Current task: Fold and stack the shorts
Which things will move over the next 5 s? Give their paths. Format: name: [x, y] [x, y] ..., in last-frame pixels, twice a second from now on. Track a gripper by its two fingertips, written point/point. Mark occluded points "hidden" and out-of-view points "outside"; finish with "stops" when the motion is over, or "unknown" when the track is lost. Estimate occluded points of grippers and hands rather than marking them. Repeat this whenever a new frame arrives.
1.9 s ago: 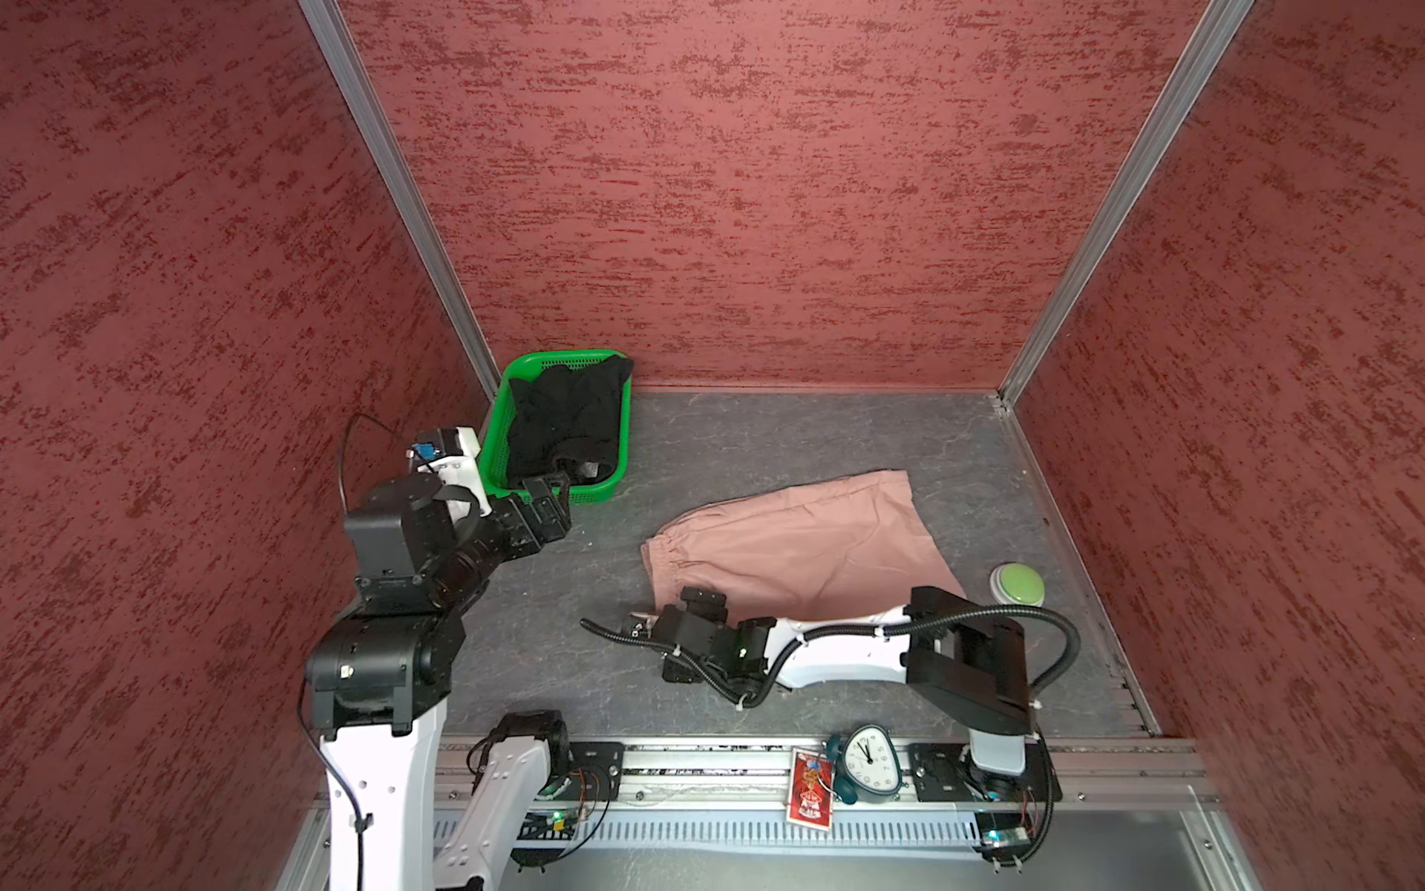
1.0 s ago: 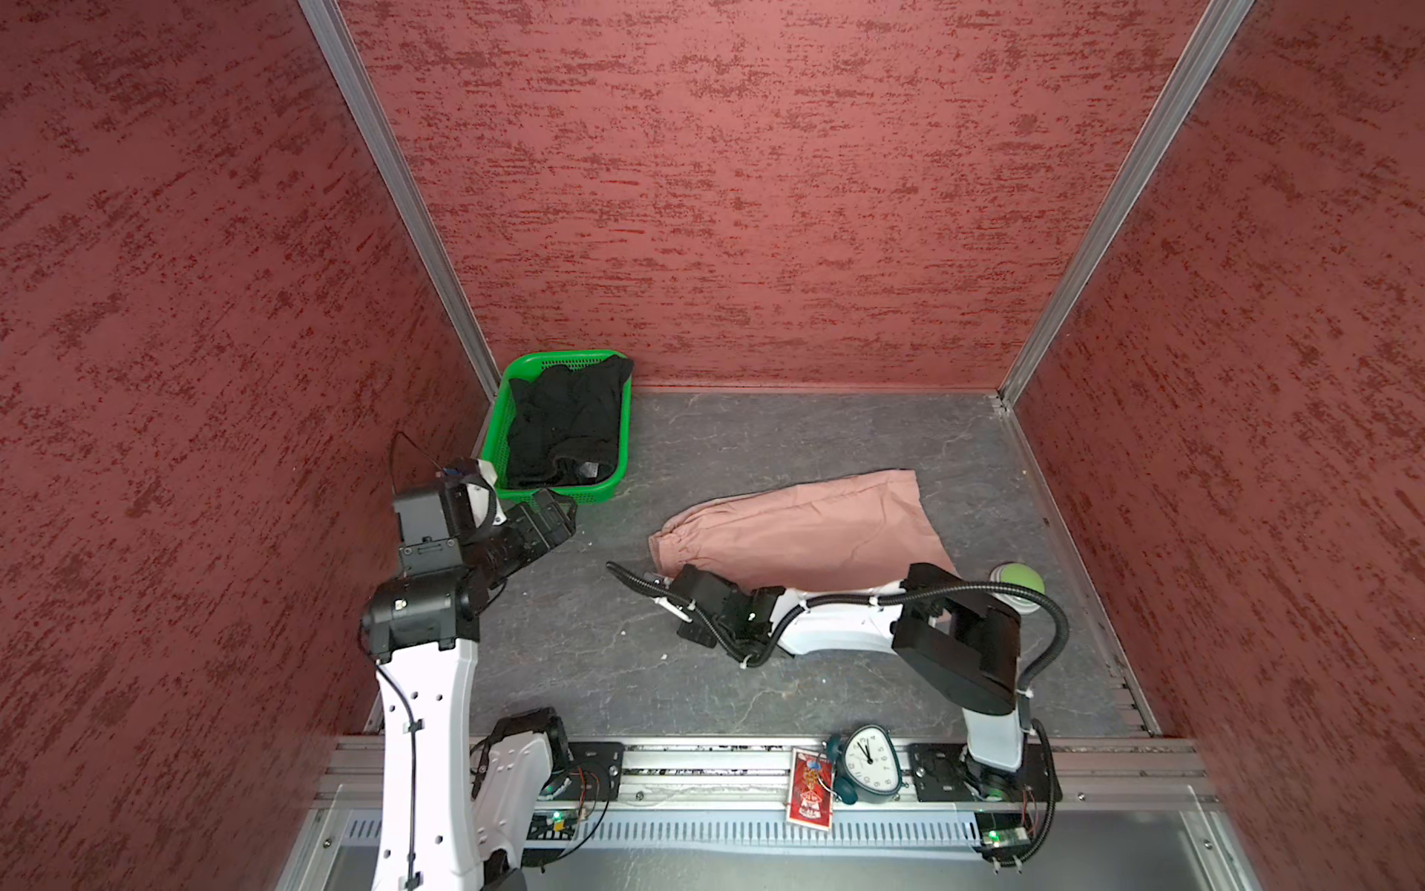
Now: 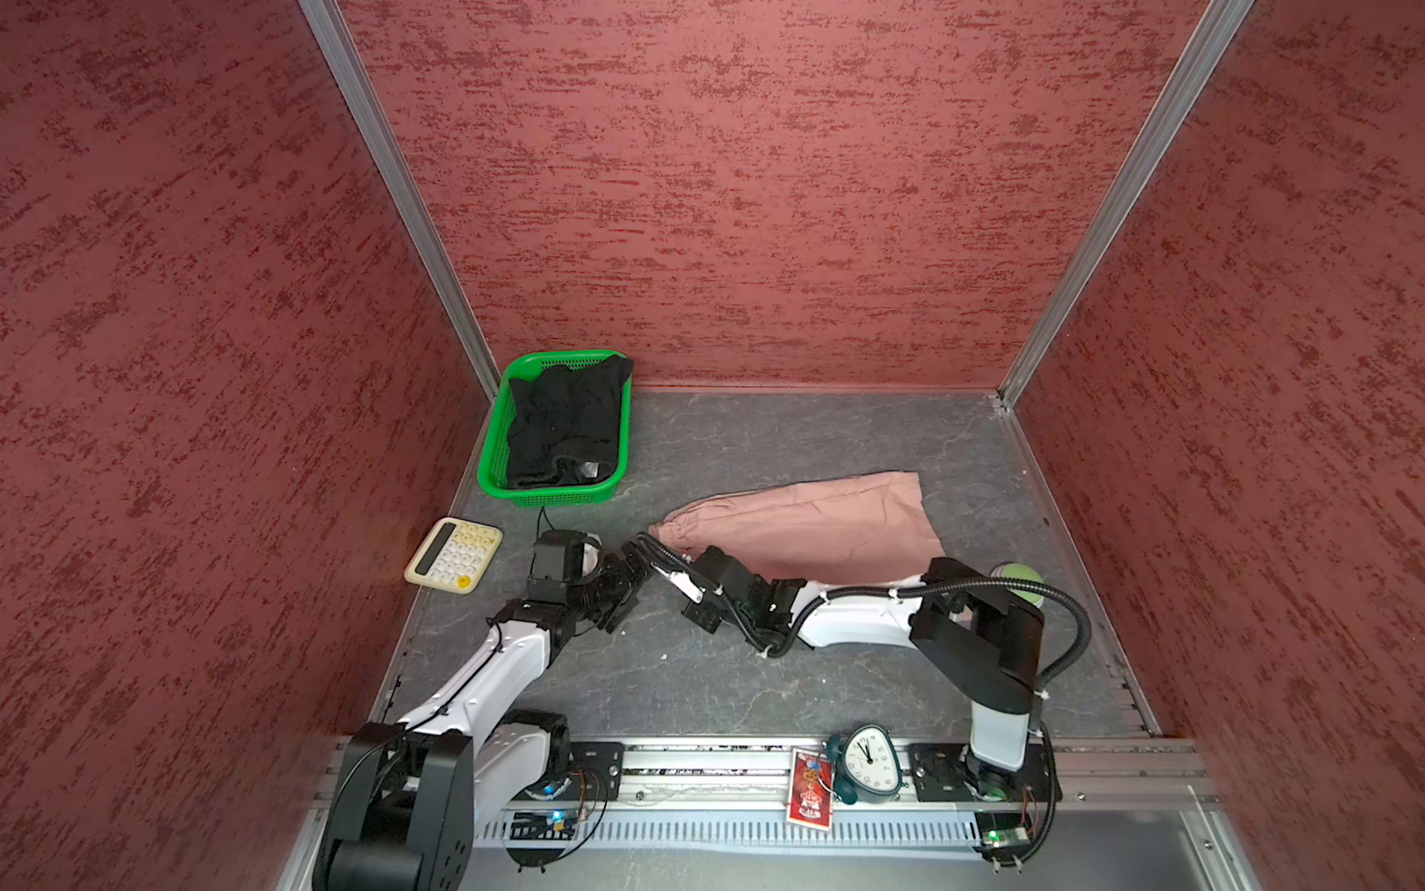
pink shorts: [810, 541] [807, 541] [804, 539] [804, 539] [804, 541] [795, 551] [772, 552] [746, 559] [735, 559] [728, 548] [732, 542]
robot's left gripper: [639, 598]/[665, 559] [645, 584]/[670, 547] [632, 586]/[656, 547] [646, 585]/[667, 545] [664, 581]/[682, 549] [673, 554]/[676, 551] [647, 516]/[651, 513] [640, 502]/[645, 500] [634, 491]/[639, 489] [642, 480]/[647, 479] [638, 474]/[643, 473]
robot's right gripper: [682, 584]/[684, 581] [680, 577]/[683, 573] [678, 577]/[680, 574] [679, 580]/[681, 576] [677, 581]/[679, 578] [674, 581]/[697, 549] [738, 560]/[743, 557] [701, 604]/[706, 601] [723, 511]/[724, 510] [701, 504]/[706, 504] [791, 496]/[815, 498]

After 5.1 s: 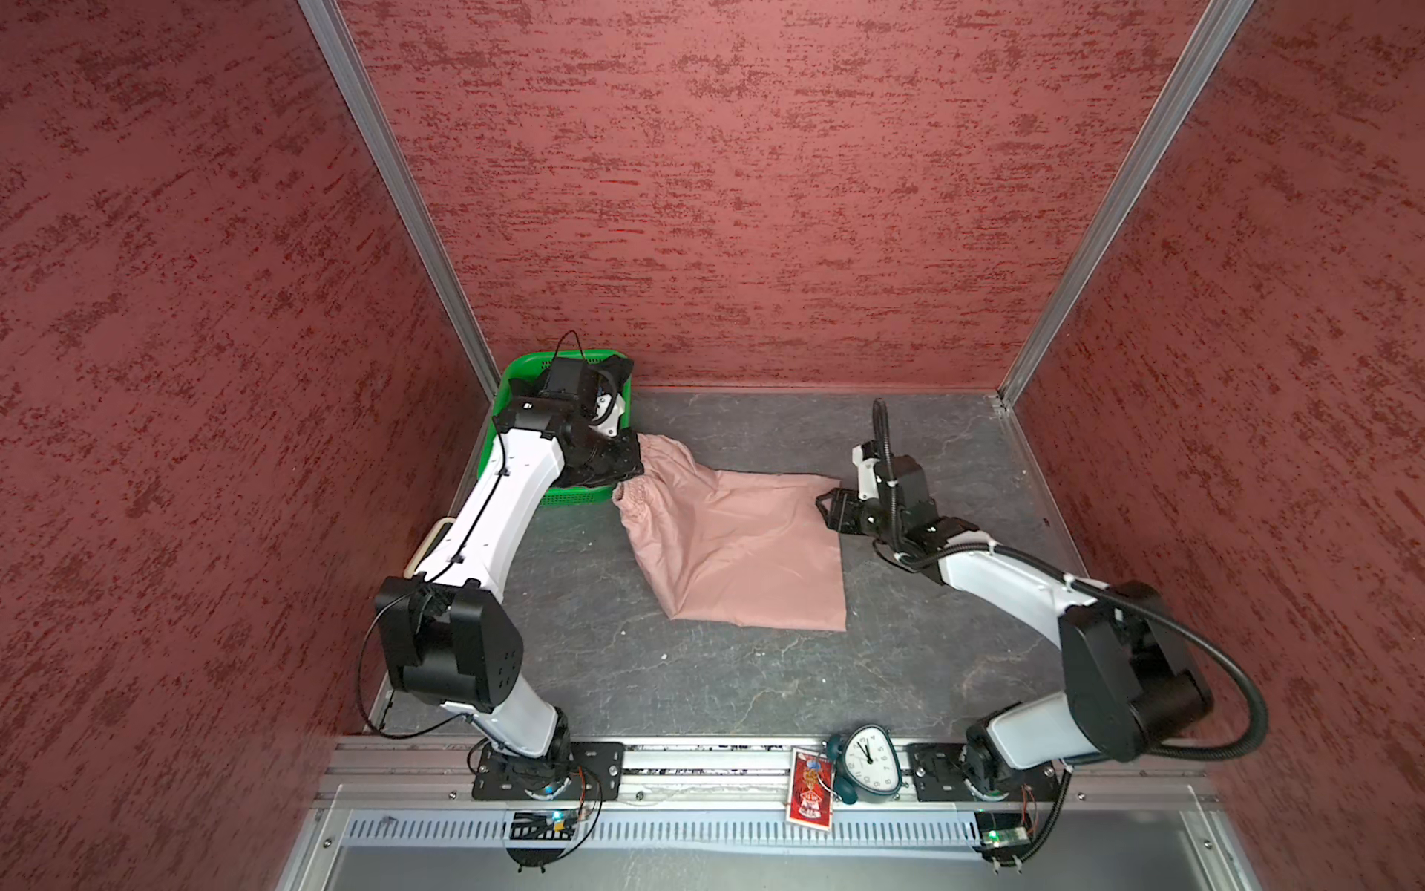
robot's left gripper: [636, 472]/[642, 470] [633, 463]/[639, 463] [636, 469]/[642, 468] [709, 488]/[714, 486] [747, 509]/[755, 507] [746, 480]/[797, 468] [649, 518]/[701, 503] [634, 552]/[683, 533] [653, 552]/[698, 536] [696, 565]/[739, 553] [711, 590]/[756, 584]
robot's right gripper: [816, 503]/[841, 506] [827, 570]/[841, 572] [788, 569]/[806, 570] [779, 562]/[797, 563] [774, 560]/[796, 562] [823, 558]/[855, 564] [786, 564]/[819, 569] [756, 554]/[790, 559] [763, 549]/[766, 550] [775, 568]/[778, 572] [794, 530]/[819, 540]

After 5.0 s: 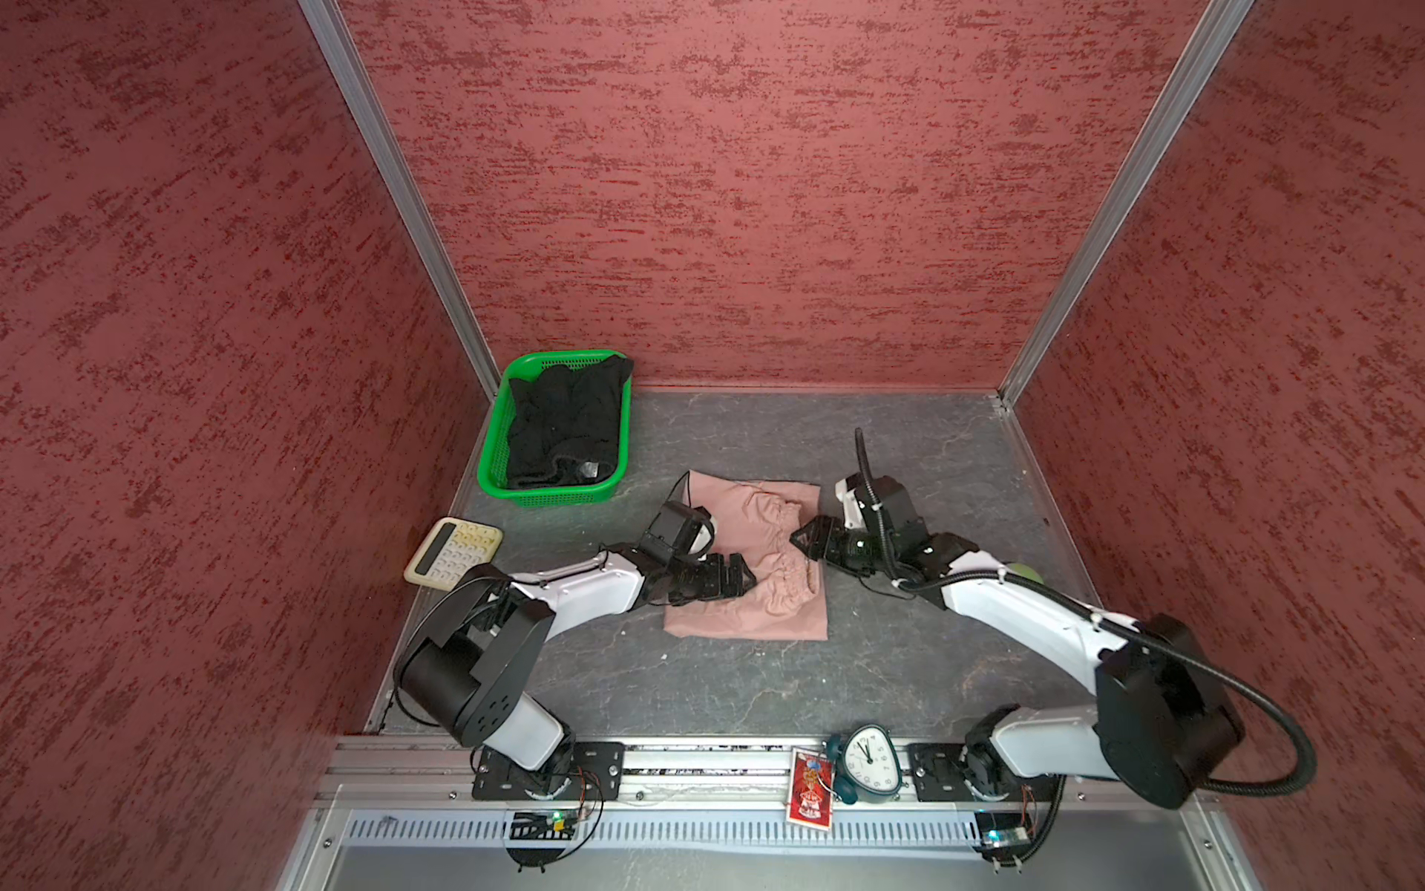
pink shorts: [748, 559] [750, 559] [758, 556] [771, 549] [785, 538] [826, 512] [853, 506] [886, 491] [922, 475] [936, 468] [949, 461]
robot's left gripper: [710, 590]/[754, 583] [701, 565]/[748, 562] [666, 551]/[714, 544] [651, 529]/[700, 522] [639, 531]/[689, 523] [631, 536]/[682, 526] [628, 540]/[678, 530] stops
robot's right gripper: [792, 537]/[818, 549] [790, 524]/[806, 528] [790, 541]/[802, 546] [765, 501]/[788, 500] [780, 560]/[796, 560] [856, 512]/[877, 519] [795, 499]/[823, 499] [835, 460]/[861, 466] [874, 435]/[904, 445] [890, 488]/[926, 495] [931, 467]/[965, 478]

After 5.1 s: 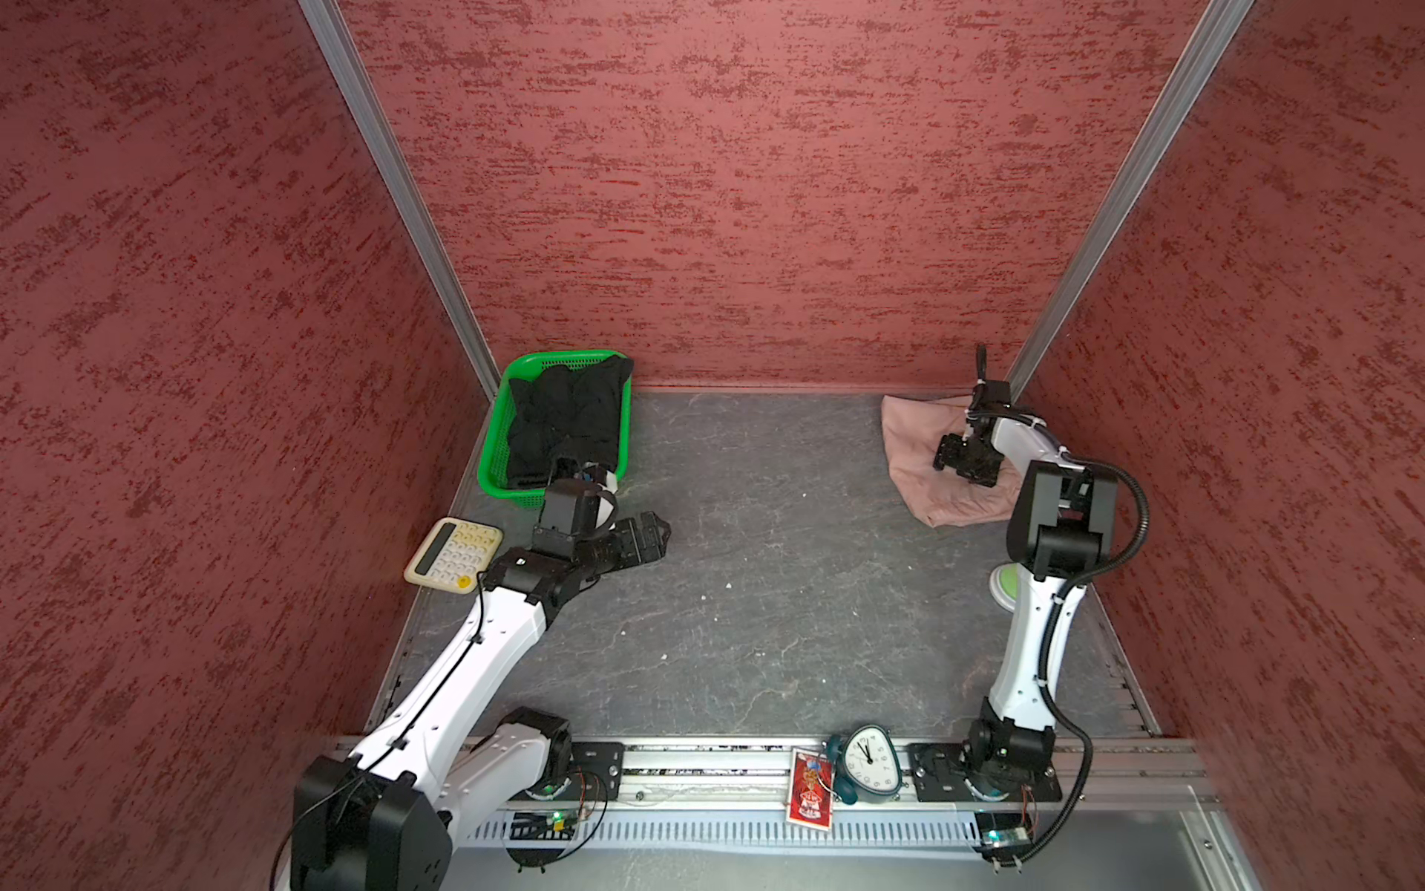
black shorts: [566, 423] [566, 423] [566, 423] [566, 423] [566, 423] [561, 413] [554, 383] [677, 342] [720, 412] [735, 506] [737, 519]
robot's left gripper: [619, 543]/[668, 530] [574, 497]/[631, 483] [538, 429]/[596, 418] [560, 433]/[610, 430] [567, 452]/[596, 449] [550, 432]/[555, 431] [530, 316]/[535, 316] [652, 242]/[657, 244] [695, 401]/[699, 401] [663, 439]/[716, 437] [558, 501]/[614, 482]
robot's right gripper: [941, 467]/[975, 479] [934, 449]/[968, 463] [845, 456]/[880, 454] [821, 497]/[852, 491] [817, 491]/[848, 487] [806, 495]/[836, 492] [794, 498]/[823, 495] [790, 491]/[818, 488] [832, 486]/[872, 486] [798, 542]/[836, 524] [713, 634]/[738, 592]

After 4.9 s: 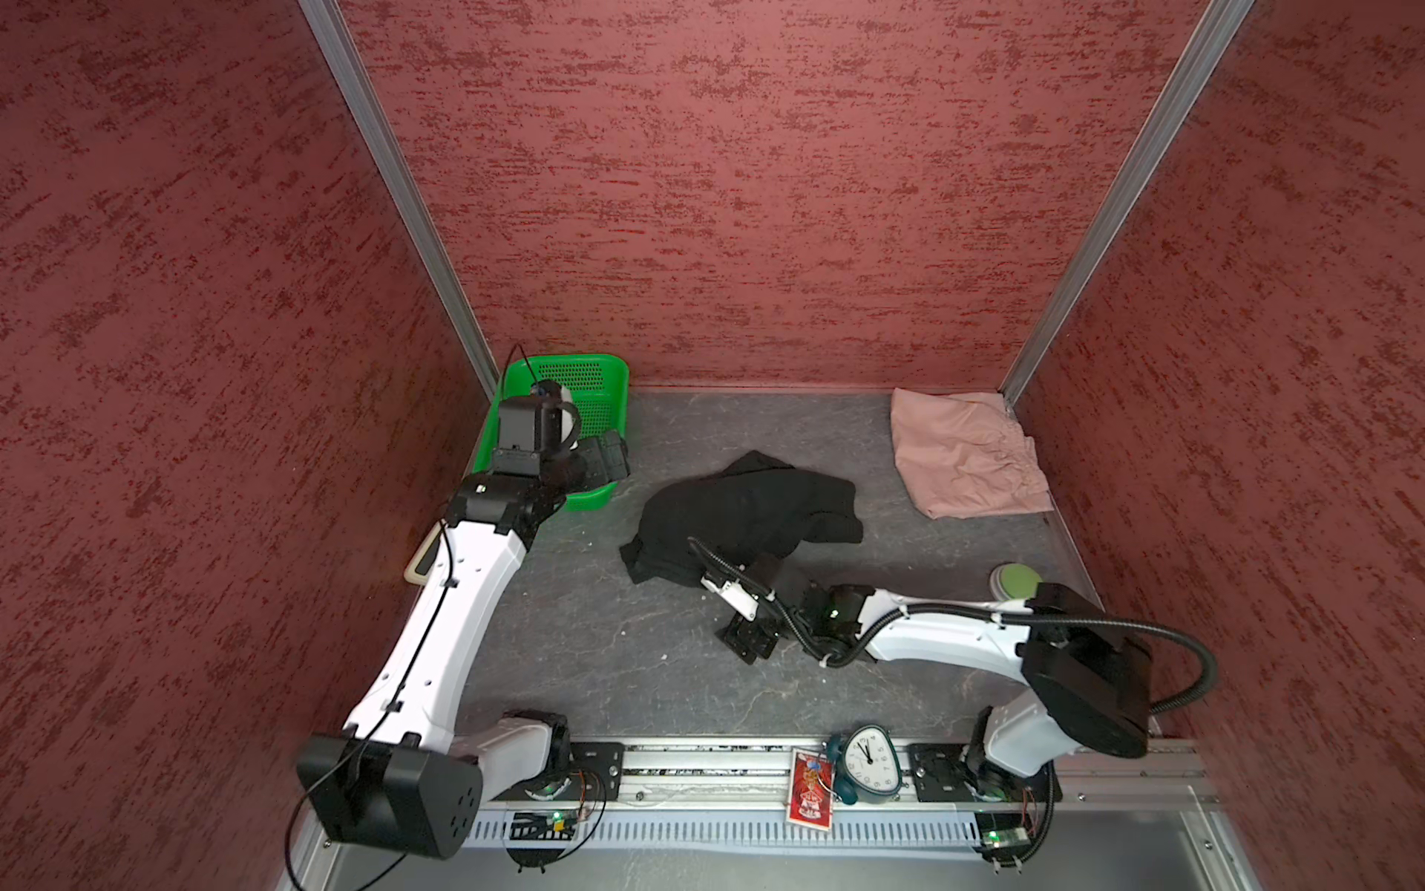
black shorts: [737, 519] [737, 519] [750, 495] [791, 485] [793, 483] [791, 481] [776, 462] [766, 452] [775, 501] [746, 542] [744, 544]
robot's left gripper: [569, 460]/[626, 446] [550, 547]/[602, 521] [590, 558]/[641, 539] [668, 548]/[718, 565] [668, 540]/[712, 569] [686, 530]/[688, 530] [673, 418]/[675, 419] [668, 369]/[670, 371] [659, 421]/[661, 422] [653, 474]/[655, 475] [661, 480]/[663, 480]
robot's right gripper: [719, 632]/[745, 589] [690, 577]/[710, 556] [746, 468]/[748, 467] [768, 458]/[770, 457] [772, 454]/[774, 454] [775, 454]/[776, 453] [834, 408]/[836, 408] [910, 370]/[913, 368] [885, 410]/[887, 409] [804, 461]/[815, 456] [789, 455]/[824, 452]

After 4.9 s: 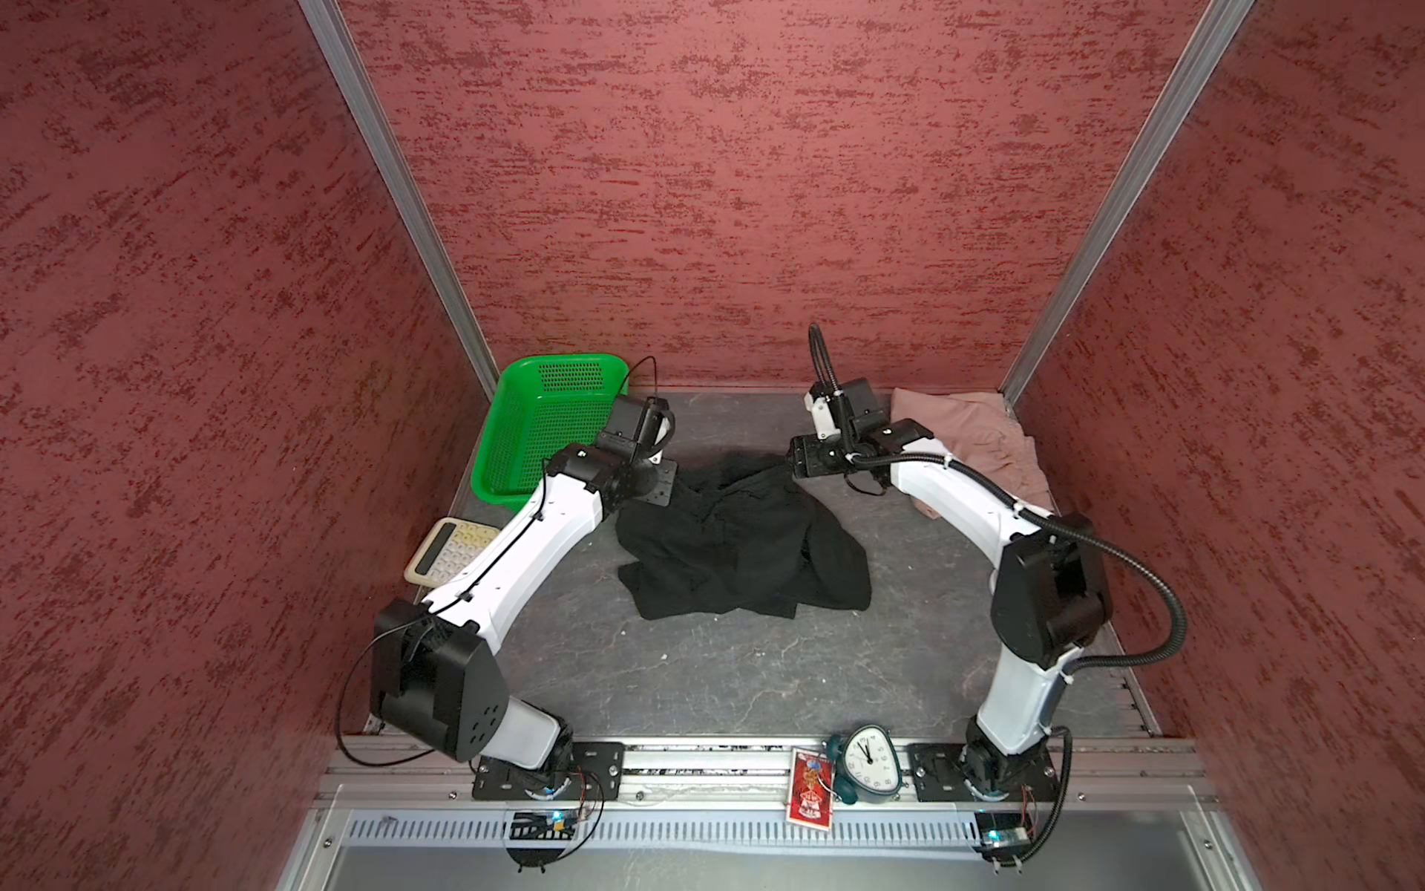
black shorts: [744, 544] [744, 544] [744, 544] [744, 545] [755, 510] [770, 462] [769, 513] [764, 525] stops
robot's left gripper: [656, 476]/[658, 477] [662, 483]/[664, 484] [662, 479]/[663, 479] [659, 480]/[661, 480] [650, 443]/[652, 444] [625, 399]/[628, 401] [630, 402]/[633, 403] [649, 419]/[651, 420] [639, 379]/[681, 392] [671, 431]/[720, 442] [709, 524]/[710, 524]
robot's right gripper: [791, 458]/[825, 453] [769, 454]/[803, 454] [763, 464]/[795, 466] [775, 478]/[786, 478] [813, 436]/[815, 435] [909, 388]/[913, 387] [922, 400]/[926, 399] [856, 415]/[859, 414] [812, 397]/[843, 396] [827, 465]/[856, 467] [837, 556]/[860, 561]

